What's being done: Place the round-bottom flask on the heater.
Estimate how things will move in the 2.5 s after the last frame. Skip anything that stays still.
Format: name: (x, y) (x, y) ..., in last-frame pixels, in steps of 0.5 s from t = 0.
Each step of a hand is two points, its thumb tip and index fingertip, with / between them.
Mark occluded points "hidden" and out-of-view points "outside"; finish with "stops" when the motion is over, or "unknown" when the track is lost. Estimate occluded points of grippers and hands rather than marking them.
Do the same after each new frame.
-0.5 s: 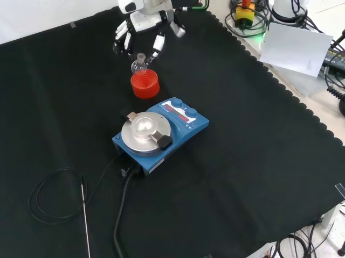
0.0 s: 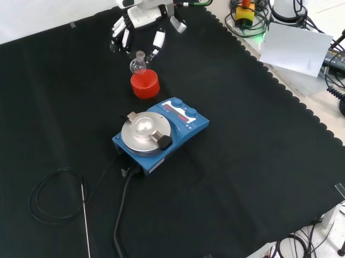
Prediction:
round-bottom glass flask: (138, 63) (135, 76) (140, 96) (146, 112) (146, 117) (145, 120)
white five-fingered robot hand: (147, 61)/(132, 58) (145, 72)/(129, 70) (149, 91)/(133, 90) (156, 106)/(138, 108) (157, 111)/(137, 113) (156, 114)/(137, 116)

